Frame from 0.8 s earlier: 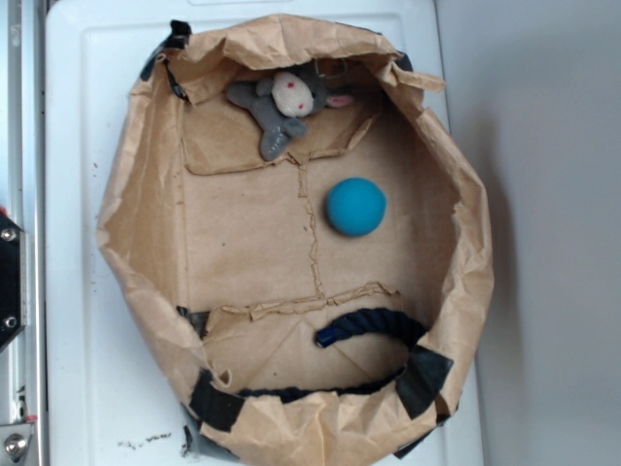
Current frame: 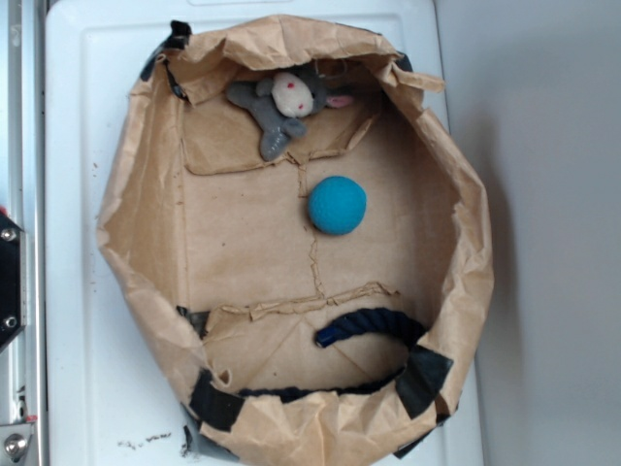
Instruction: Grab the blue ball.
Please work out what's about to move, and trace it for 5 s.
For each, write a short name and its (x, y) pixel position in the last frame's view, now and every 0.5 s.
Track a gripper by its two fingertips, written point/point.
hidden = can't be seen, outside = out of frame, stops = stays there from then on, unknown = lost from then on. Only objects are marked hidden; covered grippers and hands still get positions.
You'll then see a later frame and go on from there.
black robot gripper: outside outside outside (16, 233)/(12, 160) (16, 233)/(12, 160) (57, 234)/(52, 156) (136, 261)/(134, 183) (216, 289)/(217, 209) (262, 301)/(263, 220) (260, 277)/(261, 191) (281, 250)/(277, 165)

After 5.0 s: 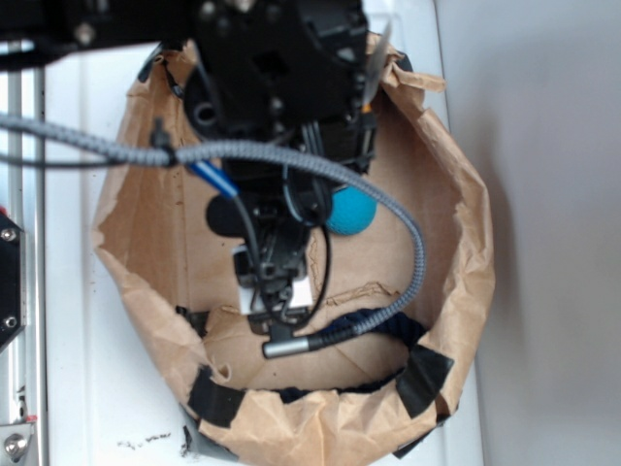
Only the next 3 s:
blue ball: (347, 206) hidden (347, 206) (347, 206) (347, 206) (309, 207) (244, 208)
black robot gripper: (281, 250)/(277, 165) (338, 246)/(331, 163) (335, 248)/(330, 170) (339, 242)/(338, 173) (343, 236)/(345, 176) (303, 236)/(308, 177) (233, 239)/(240, 176)

